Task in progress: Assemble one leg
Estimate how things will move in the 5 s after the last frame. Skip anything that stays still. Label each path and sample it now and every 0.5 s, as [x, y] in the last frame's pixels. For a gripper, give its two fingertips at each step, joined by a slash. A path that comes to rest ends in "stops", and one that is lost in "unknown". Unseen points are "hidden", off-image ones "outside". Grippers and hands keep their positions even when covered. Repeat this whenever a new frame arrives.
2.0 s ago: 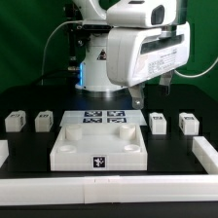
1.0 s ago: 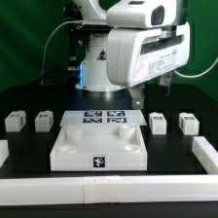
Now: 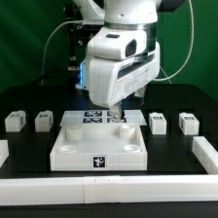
white square tabletop: [99, 147] [99, 147] [99, 147] [99, 147] [99, 147] [99, 147] [99, 147] [104, 150] [104, 150] [135, 156] [161, 161]
gripper: [119, 119]/[135, 107] [121, 121]/[131, 109] [118, 122]/[121, 108] [117, 123]/[118, 109] [115, 129]/[111, 115] [112, 136]/[110, 121] [111, 137]/[110, 127] [111, 133]/[110, 131] [111, 133]/[111, 131] [137, 140]/[137, 138] [162, 144]/[161, 142]

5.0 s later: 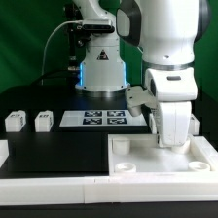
gripper: [162, 144]/[161, 142] [161, 145]/[161, 143] [164, 150]/[158, 134] [163, 137]/[158, 122] [160, 121]/[158, 110] [155, 123]/[162, 112] [153, 120]/[178, 113] [173, 117]/[203, 114] [183, 118]/[213, 115] [178, 118]/[209, 115] [177, 119]/[206, 117]

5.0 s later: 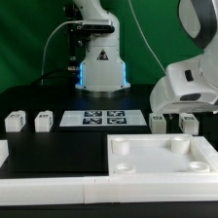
white table leg with tags: [189, 124] [189, 124] [189, 124] [189, 124] [189, 124] [189, 124] [189, 124] [189, 119] [187, 103] [184, 96] [181, 103]
gripper: [177, 119]/[206, 117] [178, 121]/[207, 119] [180, 123]/[208, 121] [177, 126]/[205, 124] [176, 129]/[203, 127] [177, 129]/[200, 128] [183, 129]/[195, 128] [184, 127]/[197, 126] [182, 105]/[196, 104] [185, 101]/[198, 99] [172, 101]/[186, 99]

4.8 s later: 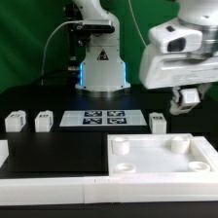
white table leg with tags: [185, 102] [174, 104] [173, 103] [176, 104] [180, 107] [188, 111] [196, 115] [196, 119] [200, 126] [203, 133] [203, 135]
gripper: [184, 102]/[197, 100] [168, 100]/[182, 98] [165, 100]/[179, 98] [171, 99]/[187, 96] [173, 100]/[189, 98] [173, 99]/[190, 98] [189, 105]/[205, 103] [185, 108]/[203, 106] [193, 115]/[209, 113] [196, 123]/[212, 121] [196, 124]/[213, 122]

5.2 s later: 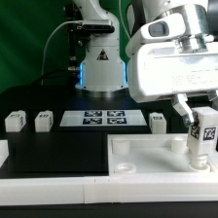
white table leg with tags: [203, 136] [202, 142] [203, 146] stops
gripper: [196, 124]/[213, 122] [197, 130]/[213, 128] [196, 135]/[212, 133] [192, 135]/[215, 132] [186, 135]/outside [189, 112]/outside [191, 116]/outside [184, 117]/outside [182, 124]/[216, 113] [184, 134]/outside [185, 137]/[214, 127]

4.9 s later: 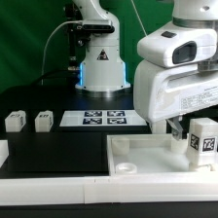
gripper: [182, 138]/[216, 126] [191, 135]/[207, 130] [191, 134]/[209, 131] [194, 132]/[214, 134] [199, 130]/[215, 137] [196, 128]/outside [186, 128]/outside [185, 134]/outside [185, 140]/outside [192, 139]/[210, 131] [193, 138]/[207, 132]

